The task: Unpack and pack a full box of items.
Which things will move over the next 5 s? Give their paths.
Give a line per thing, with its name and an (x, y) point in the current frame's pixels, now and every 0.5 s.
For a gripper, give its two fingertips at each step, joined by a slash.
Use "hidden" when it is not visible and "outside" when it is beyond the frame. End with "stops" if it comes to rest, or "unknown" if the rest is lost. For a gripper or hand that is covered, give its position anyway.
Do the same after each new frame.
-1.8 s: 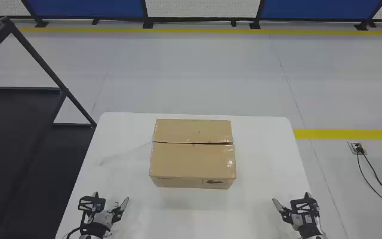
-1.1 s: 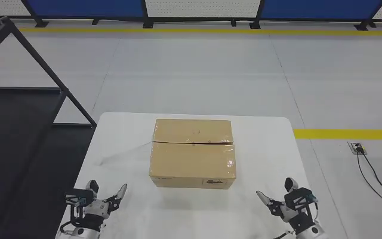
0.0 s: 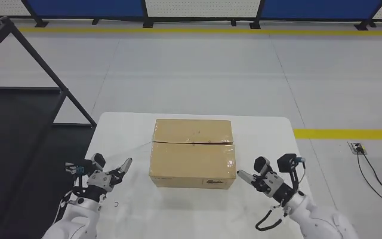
robot's left gripper: (97, 156)/(132, 160) (103, 153)/(135, 157) (119, 147)/(138, 143) (122, 149)/(138, 145) (136, 160)/(151, 169) (144, 168)/(156, 181) (160, 187)/(164, 188) (164, 189)/(170, 186) stops
robot's right gripper: (238, 173)/(258, 160) (236, 165)/(250, 156) (233, 147)/(235, 146) (244, 164)/(232, 154) (239, 205)/(229, 180) (237, 211)/(230, 187) (231, 211)/(227, 192) (242, 187)/(230, 177) (238, 171)/(228, 170) (227, 132)/(223, 153) (228, 116)/(221, 137)

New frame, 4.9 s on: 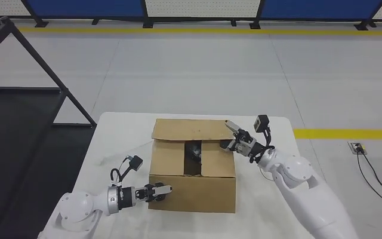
robot's left gripper: (164, 190)/(170, 188) (164, 190)/(170, 188) (164, 190)/(170, 188) (164, 190)/(170, 188) (164, 190)/(170, 188) (164, 190)/(170, 188) (155, 179)/(156, 178) (129, 169)/(125, 163) (129, 170)/(125, 163) (125, 166)/(128, 159) (131, 165)/(141, 160)
robot's right gripper: (227, 121)/(222, 142) (225, 101)/(217, 122) (223, 97)/(214, 119) (224, 83)/(219, 107) (214, 89)/(215, 115) (213, 86)/(213, 112) (198, 92)/(197, 116) (183, 115)/(194, 136) (175, 117)/(183, 139) (173, 100)/(173, 126) (153, 100)/(153, 128)

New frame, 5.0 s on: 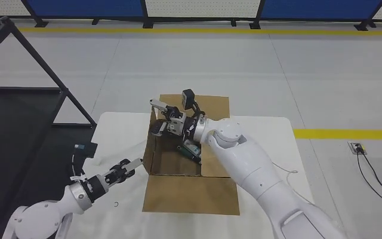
robot's left gripper: (131, 165)/(141, 160) (132, 162)/(145, 152) (128, 164)/(141, 152) (116, 174)/(129, 158) (119, 180)/(133, 162) (119, 182)/(135, 164) (118, 183)/(135, 165) (108, 175)/(125, 157) (96, 148)/(114, 138) (150, 140)/(164, 134) (175, 141)/(193, 130)
robot's right gripper: (153, 100)/(153, 128) (144, 105)/(145, 135) (150, 101)/(149, 129) (179, 90)/(169, 116) (201, 91)/(187, 114) (207, 92)/(191, 116) (210, 95)/(194, 119) (209, 100)/(194, 122) (212, 104)/(201, 124) (250, 110)/(230, 126) (280, 119)/(255, 133)

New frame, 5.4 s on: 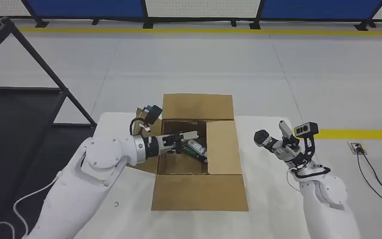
robot's left gripper: (180, 145)/(198, 133) (198, 152)/(221, 141) (211, 142)/(233, 131) (224, 132)/(246, 123) (244, 132)/(266, 124) (252, 138)/(275, 130) (233, 114)/(251, 106) (172, 111)/(180, 104) (137, 114)/(138, 106) (127, 117)/(122, 108) (109, 130)/(92, 124)
robot's right gripper: (283, 122)/(255, 134) (305, 145)/(273, 153) (304, 147)/(272, 155) (302, 156)/(266, 161) (306, 172)/(265, 170) (291, 155)/(264, 161) (291, 145)/(269, 157) (275, 137)/(262, 155) (260, 145)/(253, 163) (255, 133)/(247, 146) (188, 139)/(208, 139)

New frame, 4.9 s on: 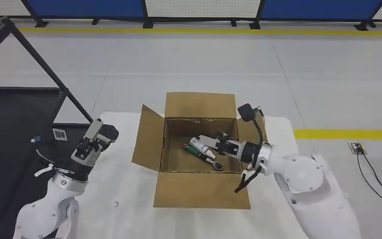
robot's left gripper: (112, 127)/(98, 121) (112, 136)/(95, 130) (105, 134)/(86, 126) (99, 138)/(75, 131) (96, 137)/(70, 131) stops
robot's right gripper: (199, 138)/(215, 139) (185, 135)/(204, 138) (170, 145)/(200, 137) (187, 149)/(216, 139) (194, 147)/(209, 143) (187, 150)/(217, 141) (192, 152)/(215, 133) (197, 153)/(213, 139) (200, 154)/(208, 146) (202, 155)/(208, 149) (198, 149)/(204, 143)

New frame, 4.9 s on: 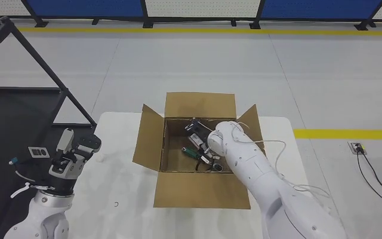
small white bottle: (200, 144) (197, 142) (199, 144) (206, 149) (208, 146) (210, 143) (209, 145) (205, 147) (204, 149) stops
robot's right gripper: (199, 150)/(206, 144) (192, 144)/(198, 137) (198, 146)/(204, 139) (202, 162)/(219, 144) (201, 157)/(217, 140) (202, 153)/(221, 135) (201, 161)/(222, 141) (196, 156)/(216, 135) (198, 160)/(215, 143) (201, 157)/(212, 147) (202, 158)/(212, 150)

